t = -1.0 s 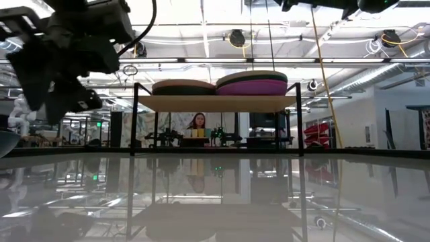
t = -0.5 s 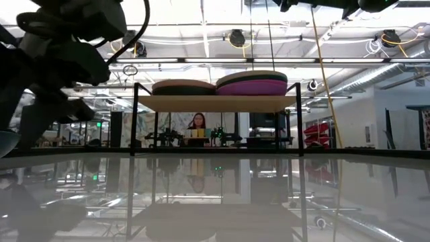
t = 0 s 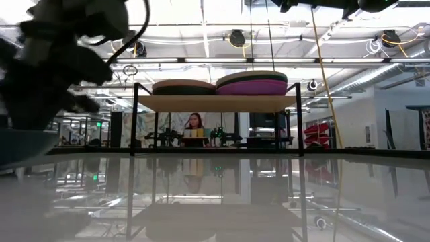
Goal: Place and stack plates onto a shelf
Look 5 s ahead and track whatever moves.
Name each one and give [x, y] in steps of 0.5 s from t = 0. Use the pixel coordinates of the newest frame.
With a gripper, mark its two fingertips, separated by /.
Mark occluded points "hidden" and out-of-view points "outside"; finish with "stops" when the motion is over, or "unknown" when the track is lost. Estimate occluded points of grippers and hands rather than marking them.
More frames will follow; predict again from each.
dark green plate: [11, 148] [106, 96] [182, 60] [184, 83] stops
robot's left gripper: [26, 145]/[24, 144] [153, 32]/[153, 32] [165, 67]/[165, 67] [164, 78]/[166, 76] [159, 18]/[161, 15] outside [118, 20]/[118, 20] [120, 50]/[120, 50] [121, 64]/[120, 63] stops
robot's right gripper: outside outside outside outside outside [315, 14]/[315, 14] [335, 24]/[335, 25] [323, 57]/[323, 57] [322, 74]/[322, 74] stops

